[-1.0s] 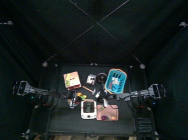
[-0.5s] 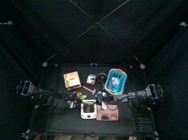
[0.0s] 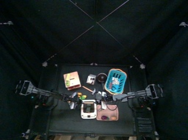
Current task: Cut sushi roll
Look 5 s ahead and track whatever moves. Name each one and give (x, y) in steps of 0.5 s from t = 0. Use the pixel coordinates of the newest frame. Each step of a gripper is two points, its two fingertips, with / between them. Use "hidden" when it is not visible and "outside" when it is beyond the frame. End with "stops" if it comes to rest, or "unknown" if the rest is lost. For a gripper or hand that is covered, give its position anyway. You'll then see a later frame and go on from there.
robot's right gripper: (96, 102)/(96, 100) (95, 100)/(95, 97) (95, 99)/(96, 97) (95, 104)/(96, 102) (96, 106)/(96, 104) (96, 107)/(96, 105) (96, 107)/(96, 105) (96, 107)/(96, 105) (96, 107)/(96, 105) stops

